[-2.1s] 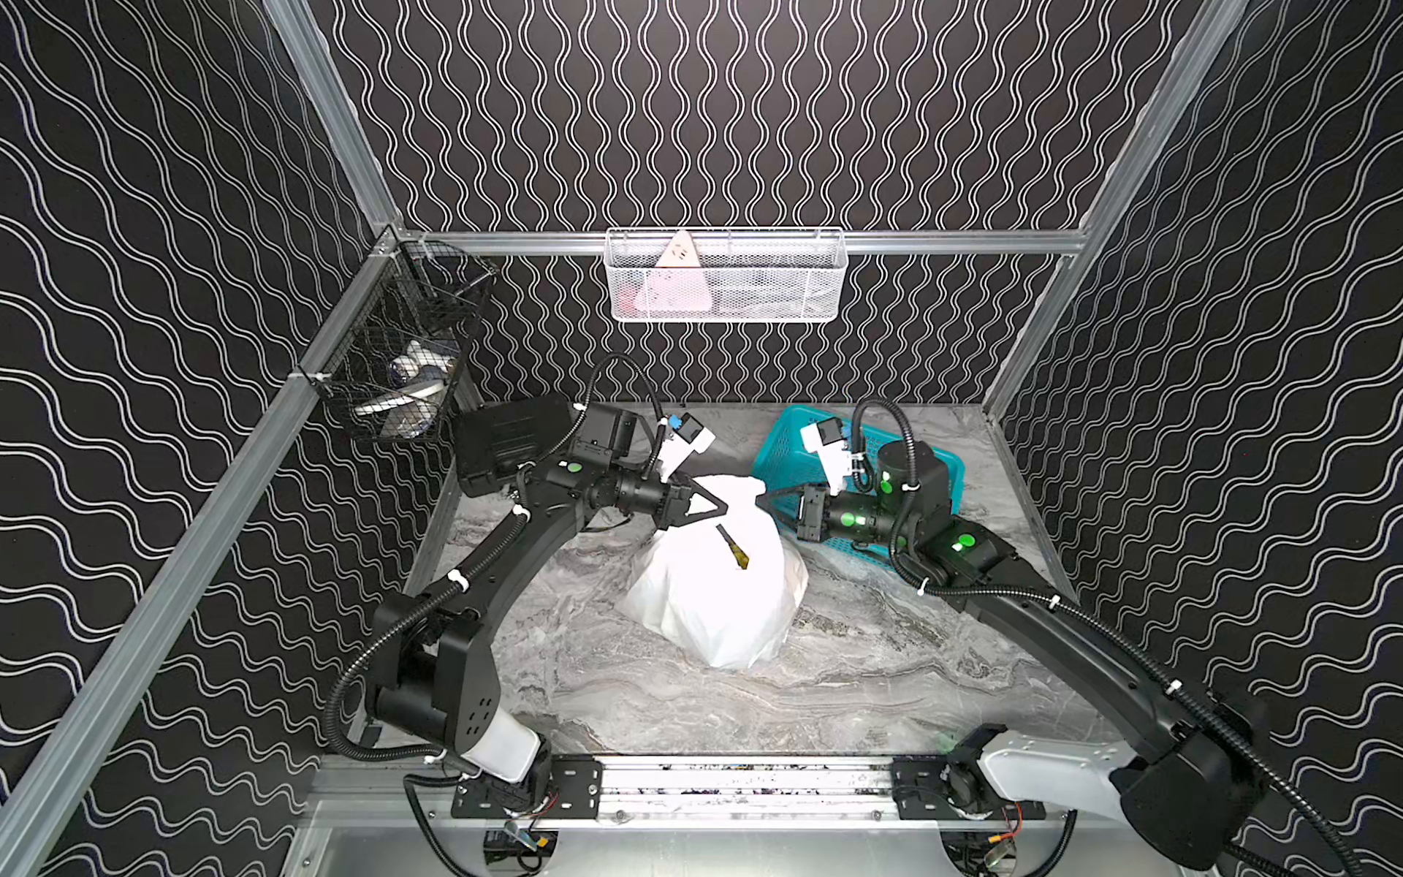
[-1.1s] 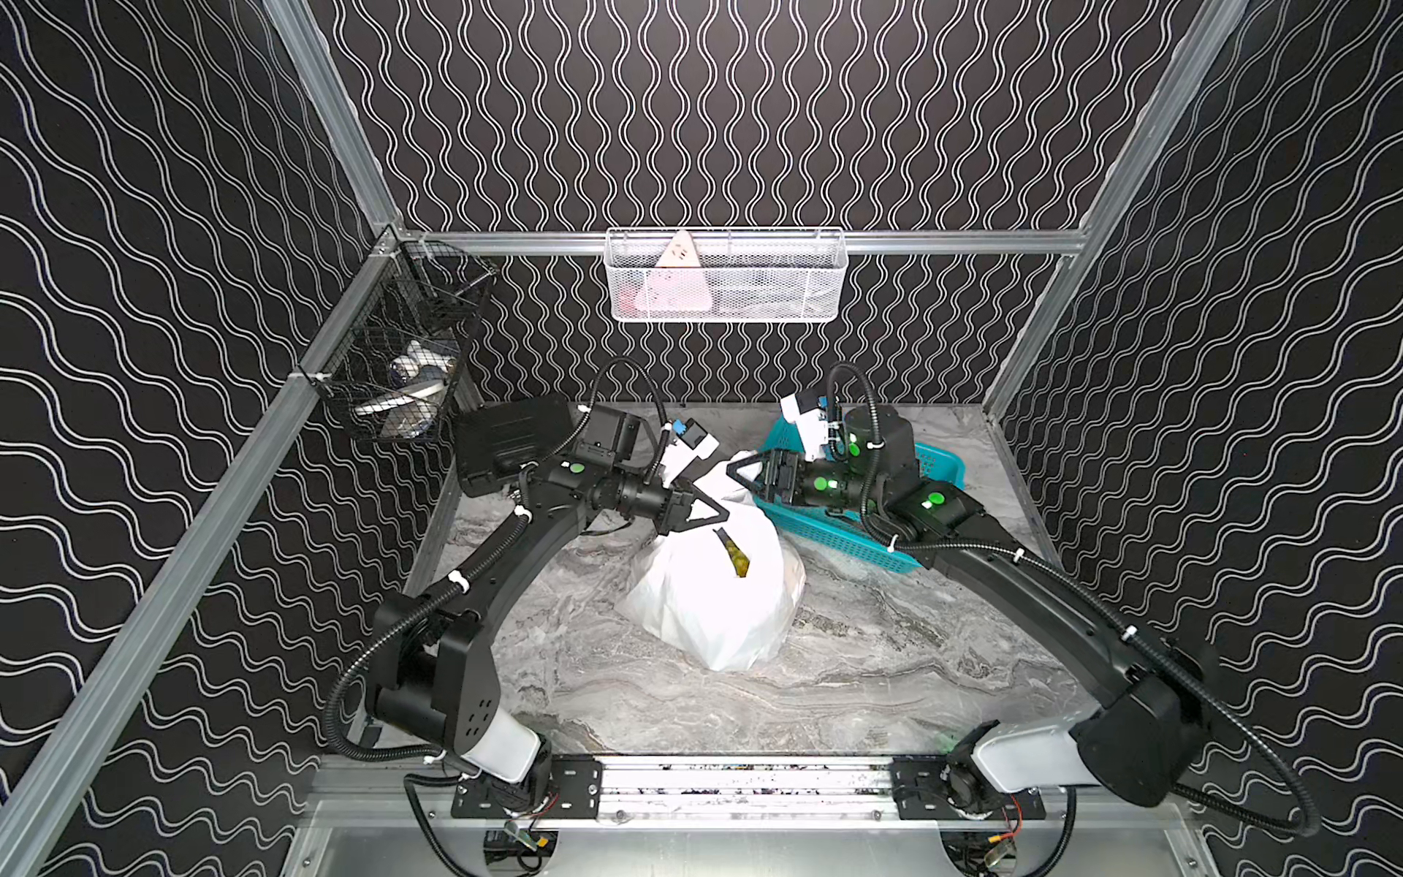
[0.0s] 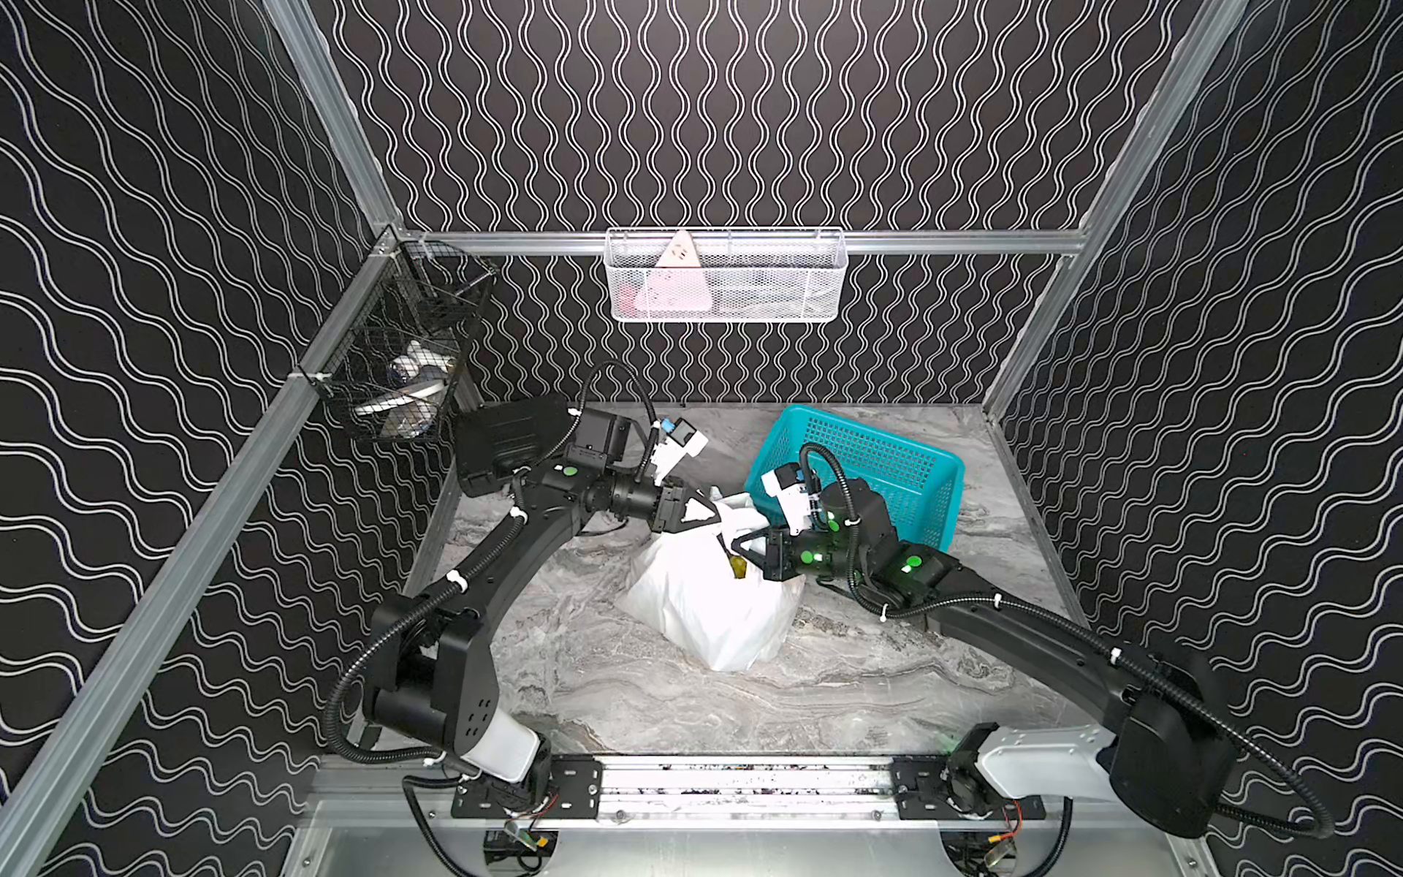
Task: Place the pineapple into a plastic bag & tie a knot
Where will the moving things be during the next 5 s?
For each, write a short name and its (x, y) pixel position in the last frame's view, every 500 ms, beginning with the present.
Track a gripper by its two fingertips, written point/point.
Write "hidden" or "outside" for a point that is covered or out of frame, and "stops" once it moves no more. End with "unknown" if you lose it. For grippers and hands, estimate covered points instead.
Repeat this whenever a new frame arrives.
robot's left gripper: (720, 512)/(723, 515) (721, 513)/(729, 522) (727, 516)/(728, 517) (722, 527)/(723, 529) (724, 529)/(724, 531) (724, 526)/(725, 530) (695, 522)/(706, 538) (740, 543)/(747, 561) (662, 482)/(667, 486) (717, 531)/(725, 535) (685, 500)/(695, 503)
robot's right gripper: (731, 542)/(731, 542) (723, 540)/(723, 540) (721, 543)/(722, 543) (736, 536)/(758, 505) (714, 553)/(722, 517) (711, 537)/(711, 537) (711, 523)/(711, 523) (701, 483)/(701, 483) stops

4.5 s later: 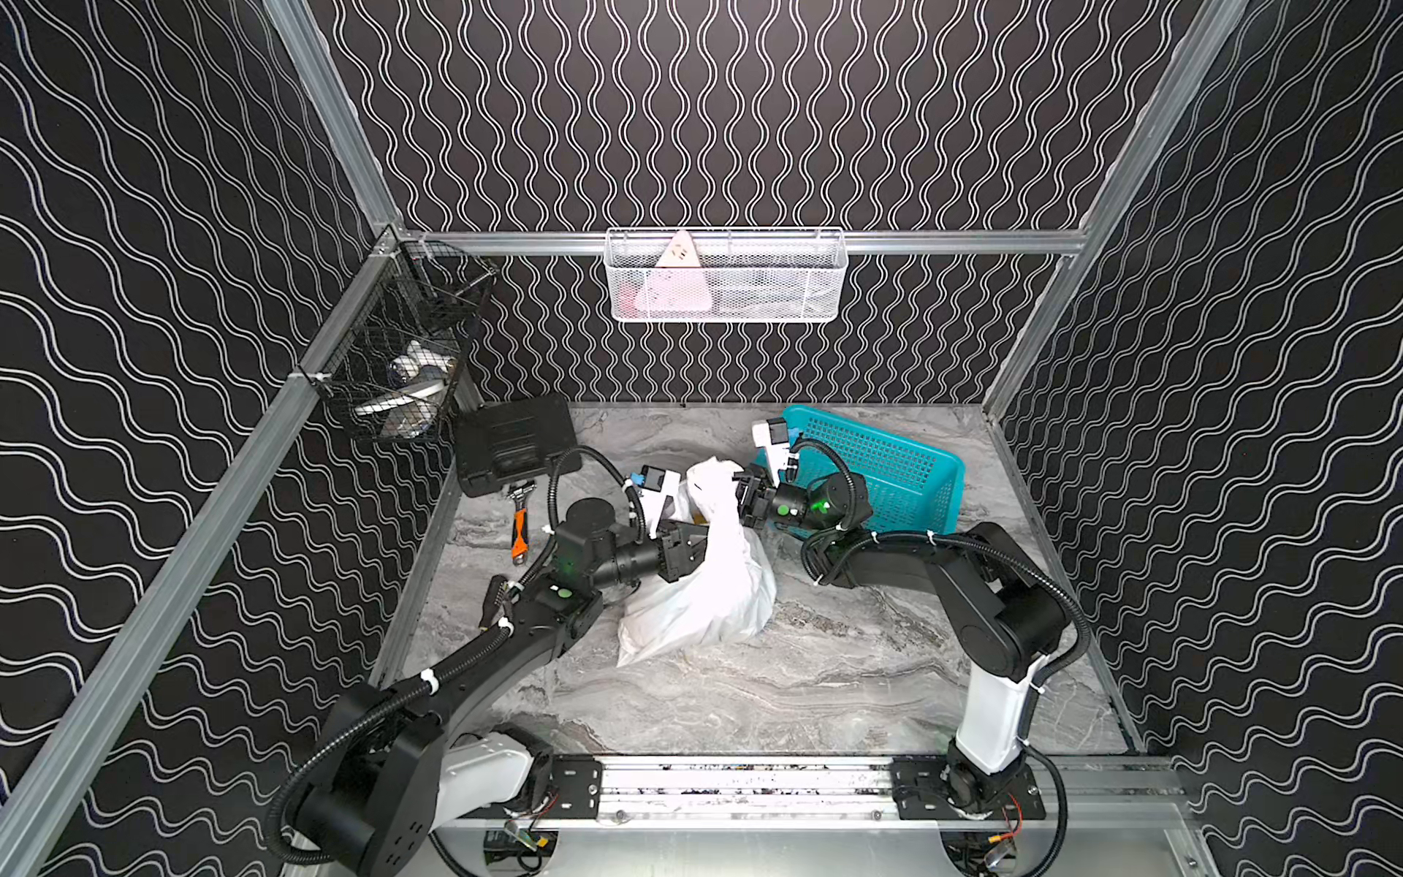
robot's left gripper: (717, 531)/(725, 535) (685, 500)/(695, 502) (707, 511)/(735, 534) (738, 527)/(739, 529) (713, 511)/(714, 512) (716, 522)/(717, 524) (713, 523)/(714, 524) (705, 515)/(705, 516) (703, 517)/(703, 518) (686, 480)/(687, 480) (703, 509)/(711, 519)
robot's right gripper: (699, 481)/(699, 481) (700, 487)/(700, 487) (702, 479)/(703, 477) (722, 488)/(740, 479) (767, 490)/(794, 477) (709, 477)/(726, 479) (718, 445)/(719, 446) (739, 501)/(776, 478) (704, 473)/(712, 463) (732, 496)/(732, 495) (699, 510)/(699, 510)

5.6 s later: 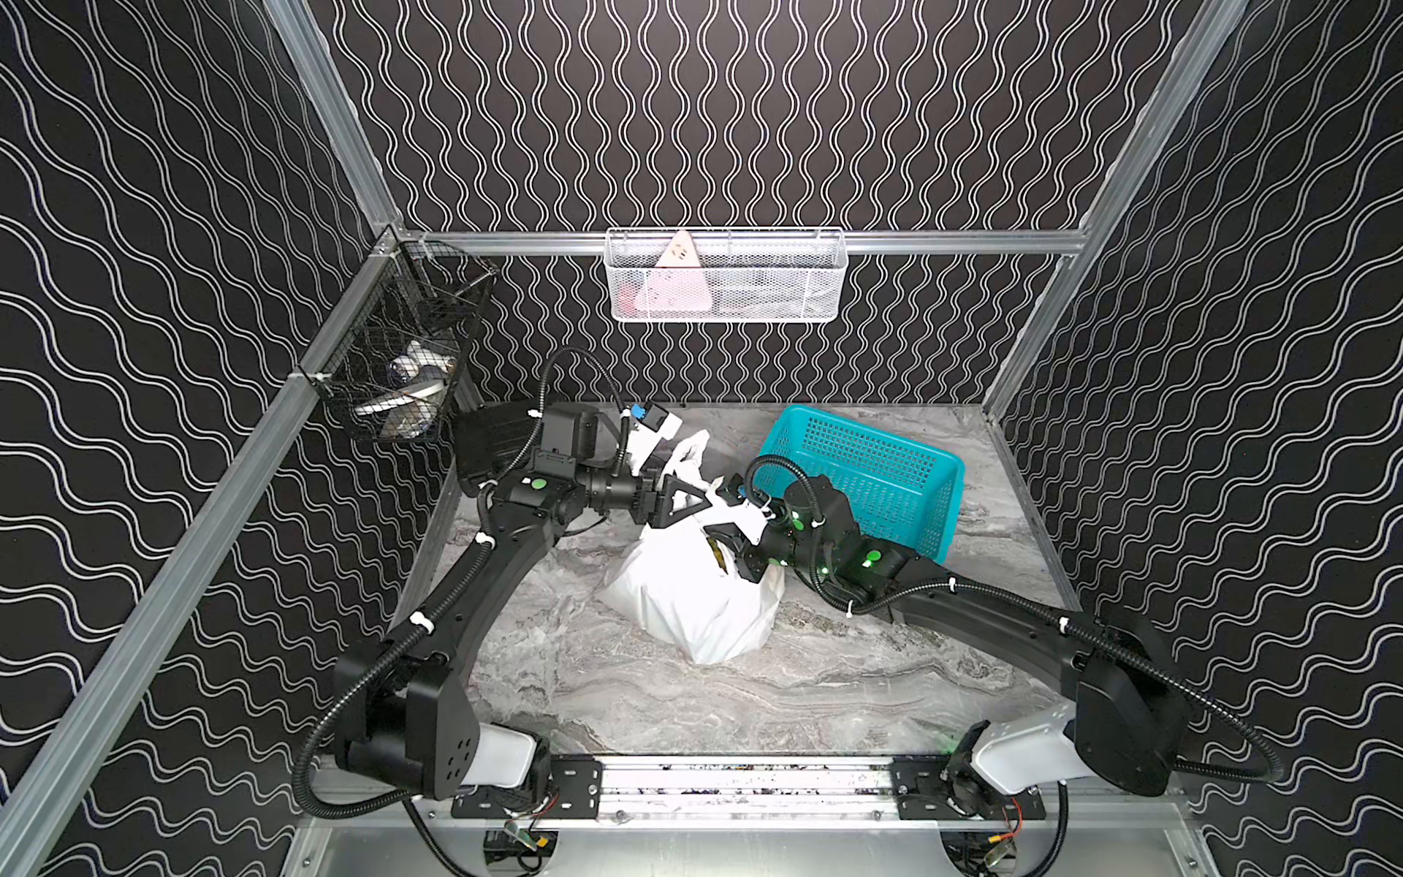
robot's left gripper: (696, 482)/(712, 500) (712, 491)/(712, 492) (714, 500)/(714, 501) (714, 501)/(715, 503) (699, 502)/(701, 505) (700, 496)/(701, 497) (699, 505)/(704, 513) (698, 505)/(705, 512) (704, 506)/(705, 507) (710, 513)/(711, 514) (706, 518)/(707, 520)
robot's right gripper: (703, 525)/(703, 525) (695, 533)/(701, 520) (718, 455)/(738, 442) (707, 461)/(715, 456) (733, 454)/(733, 454) (712, 523)/(712, 523) (711, 519)/(711, 519) (700, 528)/(700, 528) (695, 538)/(696, 538) (692, 540)/(692, 540) (712, 545)/(730, 515)

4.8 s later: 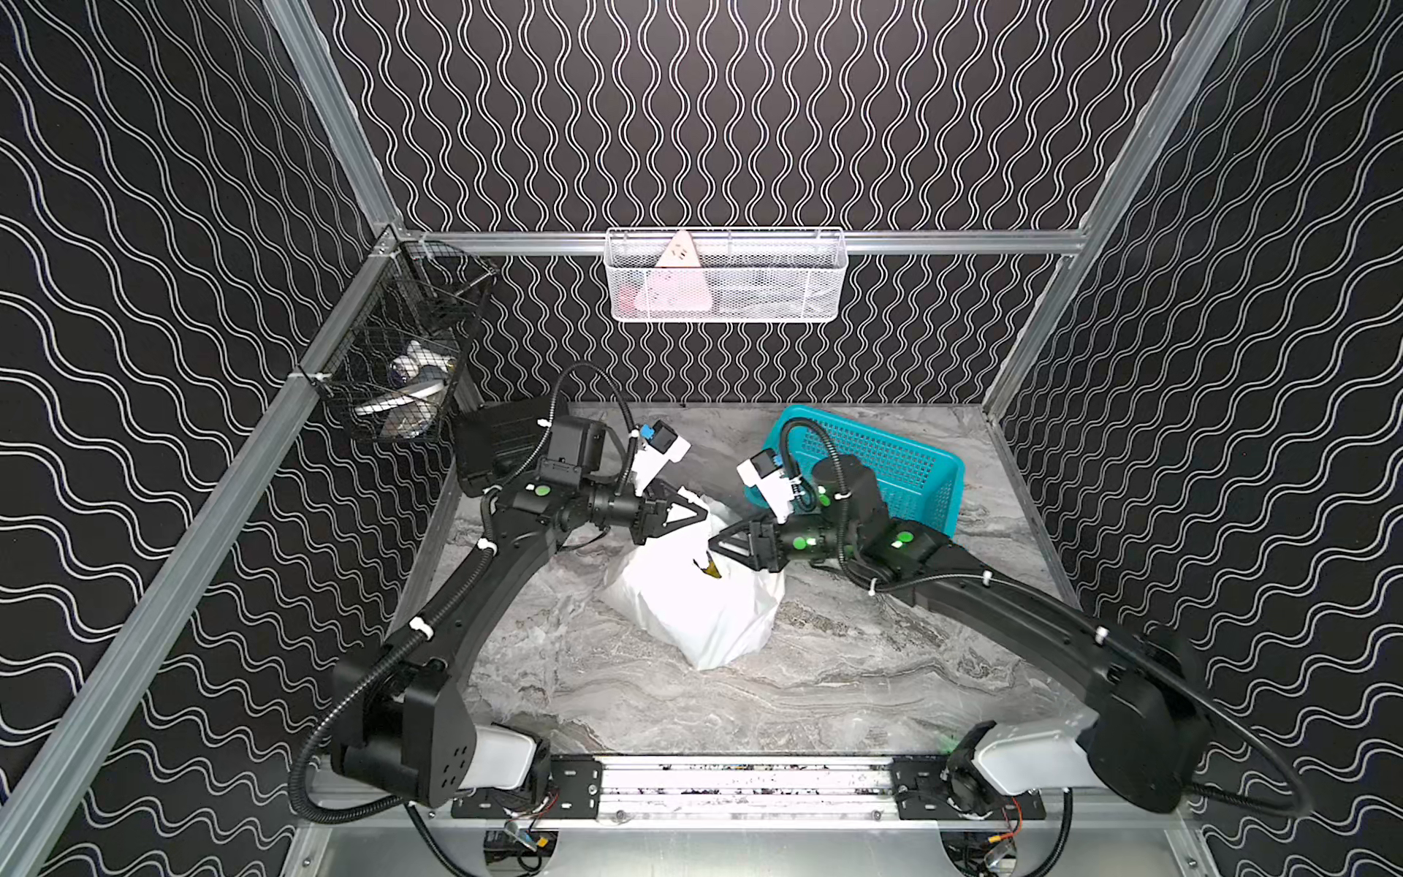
robot's left gripper: (705, 513)/(706, 515) (709, 520)/(709, 522) (709, 521)/(709, 523) (679, 525)/(691, 542) (699, 553)/(707, 563) (650, 501)/(663, 516) (698, 554)/(704, 556) (643, 518)/(652, 520) (670, 520)/(680, 521) (683, 512)/(684, 512) (682, 517)/(683, 517)
robot's right gripper: (708, 544)/(717, 534) (700, 542)/(712, 510) (689, 538)/(689, 533) (691, 527)/(691, 526) (672, 507)/(672, 506) (676, 512)/(676, 511) (673, 505)/(673, 504) (674, 503)/(674, 503) (673, 504)/(673, 503) (679, 501)/(679, 500) (742, 511)/(755, 499)

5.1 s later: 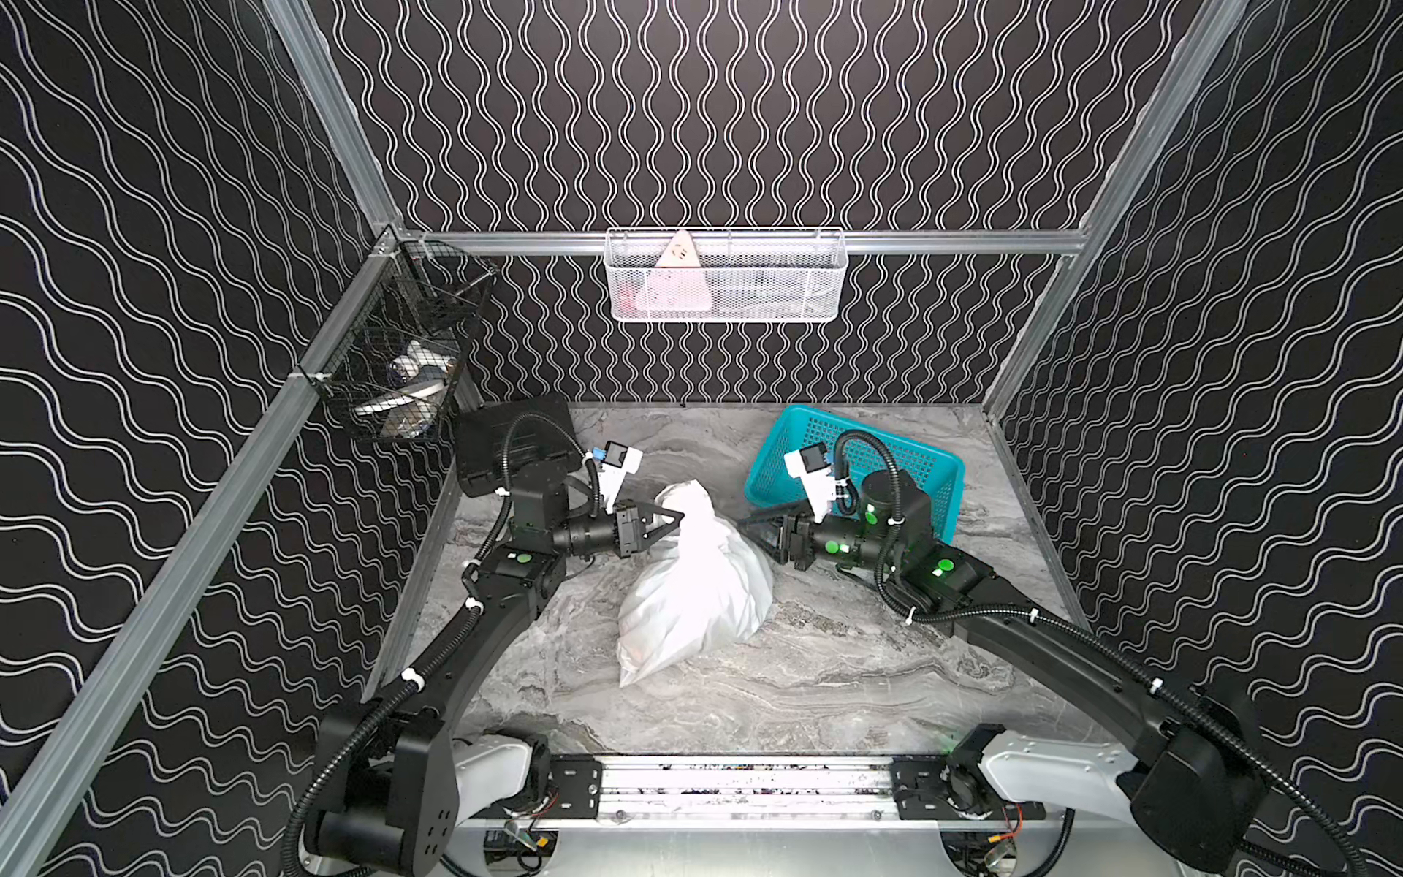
robot's left gripper: (682, 517)/(683, 518) (683, 521)/(684, 521) (685, 527)/(685, 527) (680, 531)/(681, 531) (636, 556)/(637, 556) (601, 561)/(603, 560) (618, 560)/(619, 559) (618, 557)/(620, 557) (605, 567)/(606, 567) (538, 527)/(591, 519) (529, 550)/(588, 544)
robot's right gripper: (737, 527)/(750, 514) (715, 548)/(726, 536) (706, 540)/(712, 533) (717, 532)/(717, 532) (784, 550)/(784, 550) (815, 563)/(818, 564) (750, 542)/(766, 549) (722, 551)/(725, 551) (765, 554)/(766, 554) (812, 513)/(854, 515) (911, 511)/(968, 524)

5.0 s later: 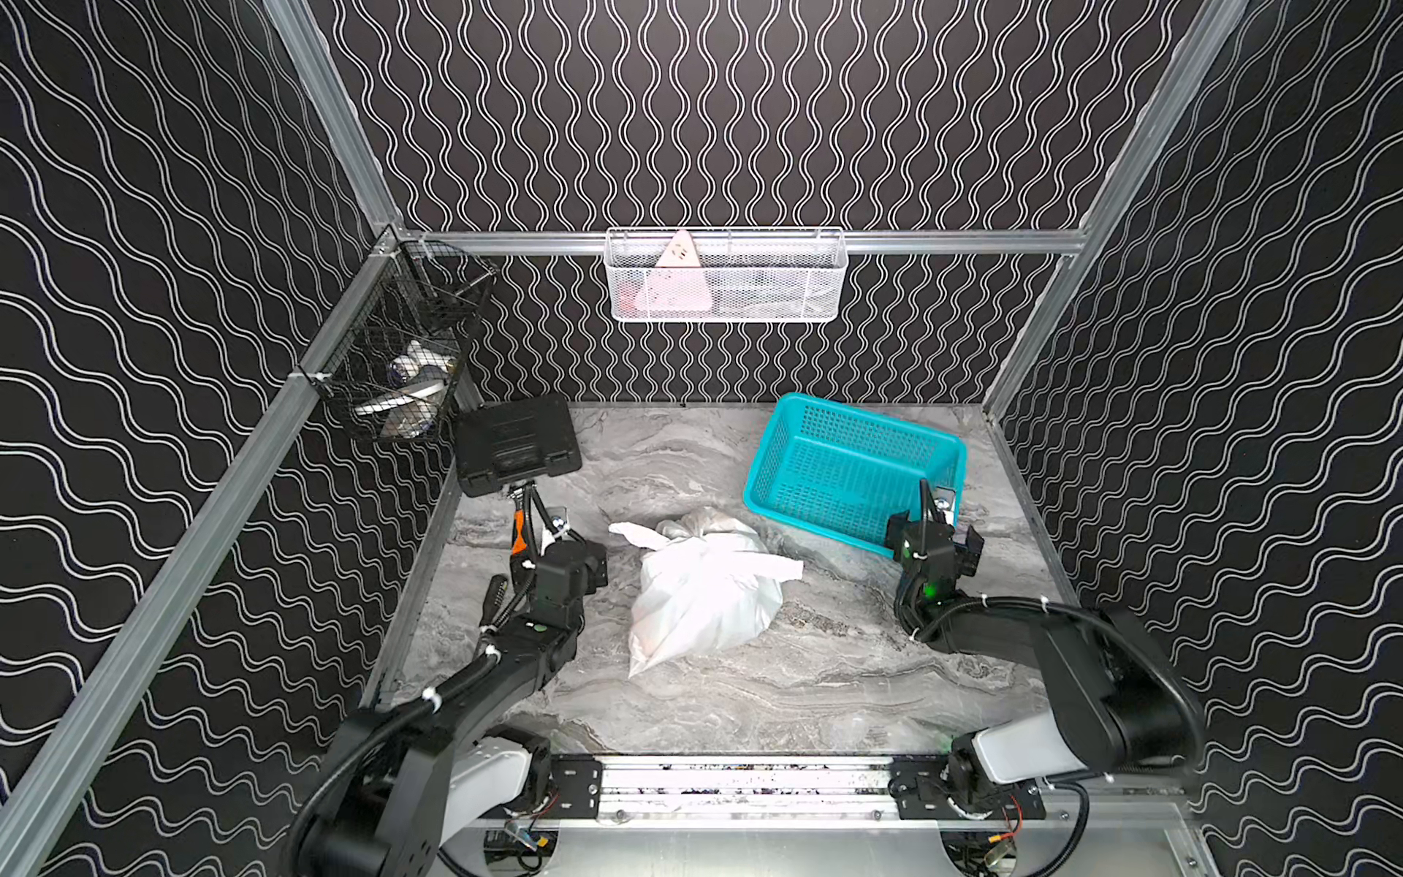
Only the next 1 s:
robot's left gripper: (529, 550)/(588, 544) (543, 534)/(595, 531) (563, 523)/(615, 527)

